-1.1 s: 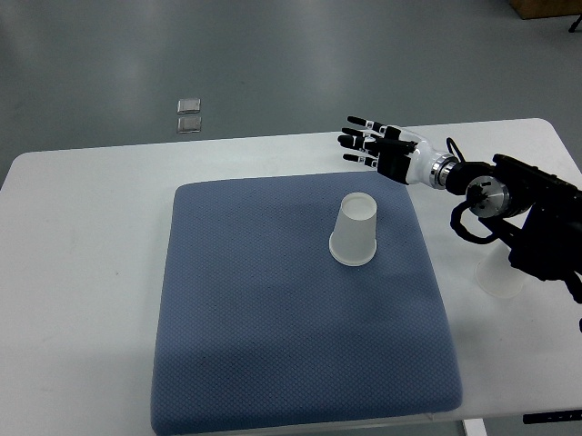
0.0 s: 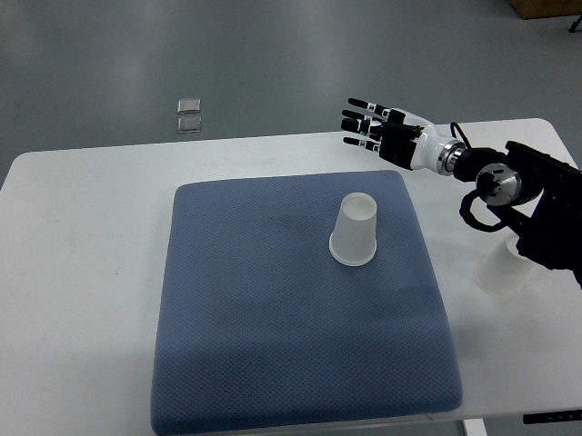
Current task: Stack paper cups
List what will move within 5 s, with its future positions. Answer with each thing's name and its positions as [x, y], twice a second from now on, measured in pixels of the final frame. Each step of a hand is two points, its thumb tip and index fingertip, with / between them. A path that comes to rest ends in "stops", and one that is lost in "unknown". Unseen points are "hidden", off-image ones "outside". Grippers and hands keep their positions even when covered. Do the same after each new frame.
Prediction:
white paper cup: [506, 264] [506, 264] [506, 264] [506, 264] [506, 264] [506, 264] [506, 264] [497, 244] [486, 219] [419, 178] [383, 182]
black and white robot hand: [342, 124]/[348, 101] [375, 139]/[375, 103] [436, 176]/[417, 128] [501, 216]/[461, 161] [526, 258]/[480, 199] [525, 278]/[481, 223] [520, 281]/[480, 236] [508, 259]/[474, 222] [495, 231]/[467, 201] [430, 190]/[400, 163] [396, 192]/[363, 168]

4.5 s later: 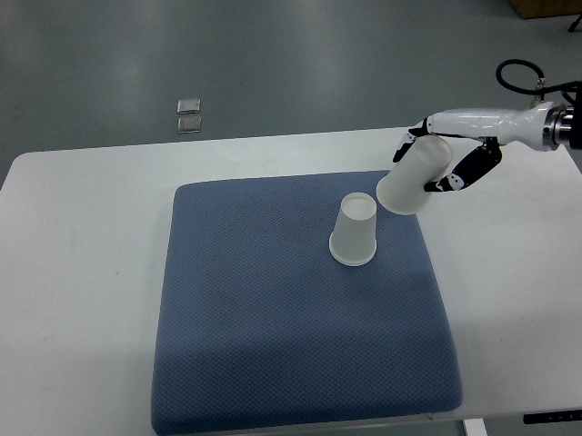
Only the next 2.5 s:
white paper cup: [413, 176] [382, 182] [362, 192] [356, 211] [353, 226] [353, 226]
black and white robot hand: [425, 188]/[394, 161] [394, 193]/[361, 168] [375, 201]/[341, 179] [374, 208]/[330, 174] [375, 173]/[340, 121] [372, 129]/[366, 75]

